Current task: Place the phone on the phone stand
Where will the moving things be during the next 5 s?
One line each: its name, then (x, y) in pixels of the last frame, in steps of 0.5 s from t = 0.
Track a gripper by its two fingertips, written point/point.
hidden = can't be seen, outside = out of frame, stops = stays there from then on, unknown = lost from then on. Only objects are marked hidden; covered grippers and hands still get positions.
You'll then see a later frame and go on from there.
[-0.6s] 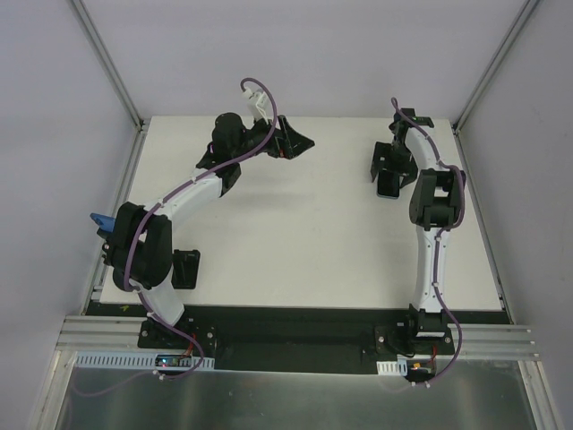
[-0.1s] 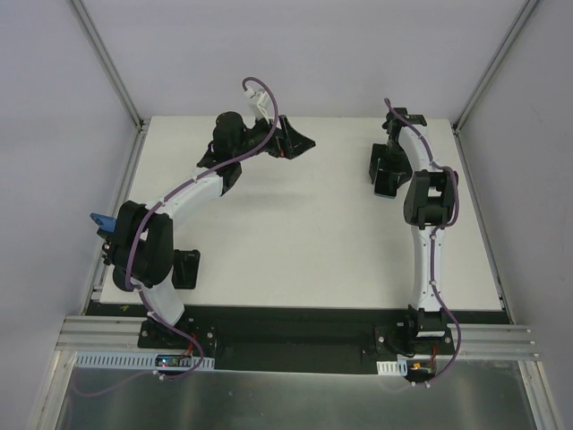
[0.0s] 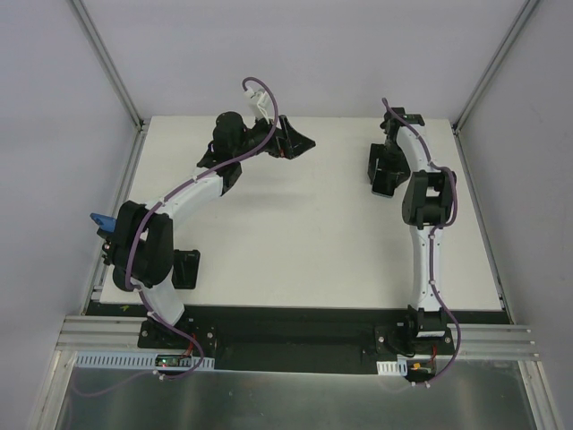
dark teal phone: (384, 181) (379, 182) (374, 184) (331, 178) (275, 171) (259, 169) (241, 181) (197, 201) (180, 220) (196, 231) (199, 233)
robot's left gripper: (298, 137)/(315, 141) (299, 136)/(316, 140) (310, 167)/(329, 171) (283, 193)/(303, 196) (252, 195)/(275, 198) (248, 193)/(264, 194) (242, 197)/(244, 197) (196, 217)/(198, 216) (184, 229)/(185, 227) (208, 234)/(208, 232) (207, 236)/(207, 233)
robot's right gripper: (374, 183)/(396, 186) (372, 184)/(392, 186) (365, 181)/(383, 188) (327, 168)/(337, 183) (269, 168)/(274, 185) (250, 173)/(256, 190) (243, 179)/(250, 195) (251, 154)/(268, 155) (235, 228)/(242, 194) (206, 252)/(208, 226) (203, 233)/(205, 224)

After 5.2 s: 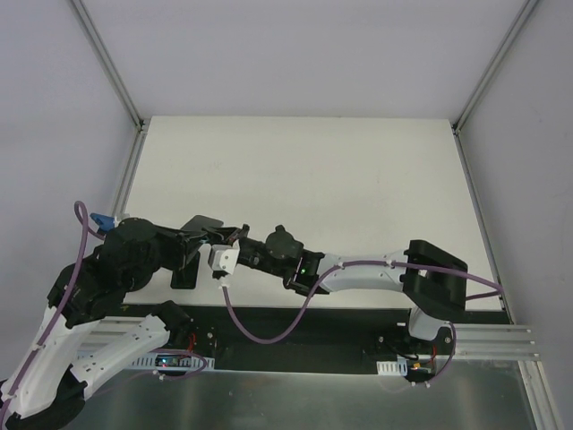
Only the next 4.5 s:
dark teal phone: (198, 233) (182, 227) (172, 238) (171, 245) (170, 245) (170, 244) (173, 248) (173, 252) stops
robot's left gripper: (205, 235)/(206, 232) (162, 242)/(165, 214) (142, 241)/(152, 218) (136, 237)/(146, 216) (135, 237)/(147, 218) (136, 236)/(147, 216) (136, 234)/(148, 215) (136, 236)/(148, 217) (137, 236)/(150, 218) (167, 214)/(189, 203)
robot's right gripper: (202, 230)/(203, 229) (186, 232)/(186, 231) (174, 239)/(174, 238) (177, 248)/(177, 247) (174, 247)/(174, 246) (174, 245)/(175, 244) (174, 248)/(174, 246) (169, 256)/(177, 230) (182, 216)/(205, 181) (349, 200)/(391, 187)

